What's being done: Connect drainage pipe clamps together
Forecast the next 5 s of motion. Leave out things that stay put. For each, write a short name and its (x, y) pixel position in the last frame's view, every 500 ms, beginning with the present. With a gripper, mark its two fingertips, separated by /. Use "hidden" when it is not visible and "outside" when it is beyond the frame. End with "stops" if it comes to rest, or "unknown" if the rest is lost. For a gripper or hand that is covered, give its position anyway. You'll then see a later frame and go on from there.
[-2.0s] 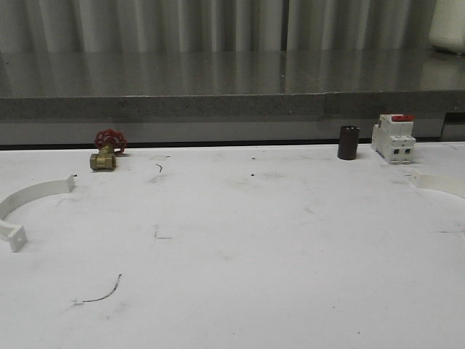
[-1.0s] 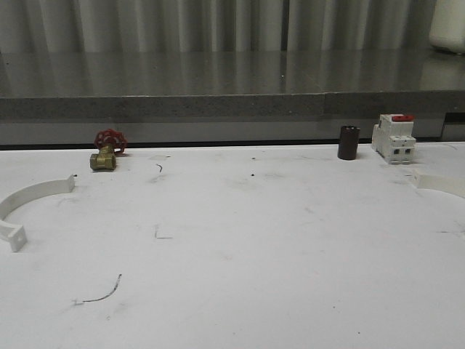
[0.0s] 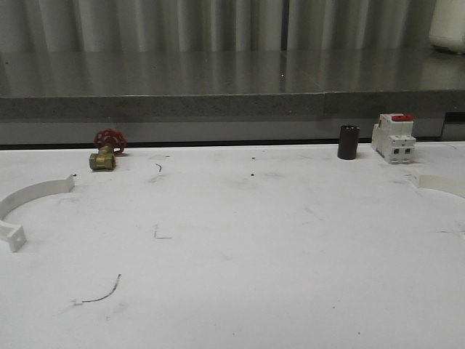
white half-ring pipe clamp: (28, 210) (28, 210) (28, 210) (28, 210) (38, 195) (56, 170) (217, 129) (259, 179) (253, 203) (254, 203) (255, 207)
robot's left gripper: outside outside outside outside/(12, 213) outside/(4, 217) (18, 182)/(31, 183) (183, 129)/(195, 130) (228, 186)/(240, 186) (222, 203)/(234, 203) (222, 203)/(234, 203) (221, 211)/(234, 210)

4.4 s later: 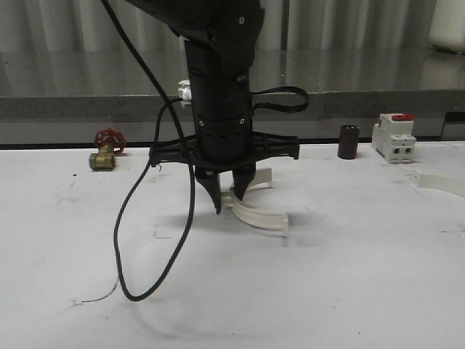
robot's left gripper: (222, 204)/(235, 203) (221, 211)/(234, 210) (215, 209)/(242, 208) (200, 70)/(231, 72) outside outside outside stops

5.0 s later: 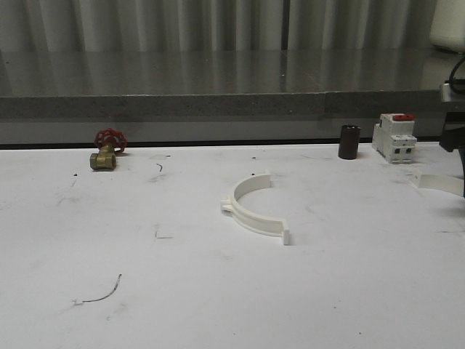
white half-ring pipe clamp: (461, 201) (457, 176) (438, 110) (376, 65) (333, 138) (320, 170) (312, 187) (304, 204) stops
robot's right gripper: outside outside outside (391, 48)/(414, 48) (348, 149)/(367, 149) (329, 181)/(347, 181) (323, 194)/(340, 194) (319, 202)/(336, 202) stops

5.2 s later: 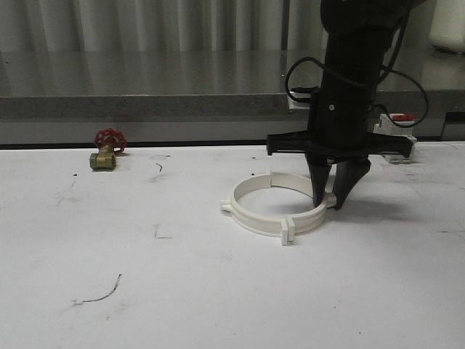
robot's right gripper: (319, 203)/(336, 204) (315, 203)/(339, 204) (321, 167)/(348, 167) (424, 27)/(458, 22) outside outside outside stops

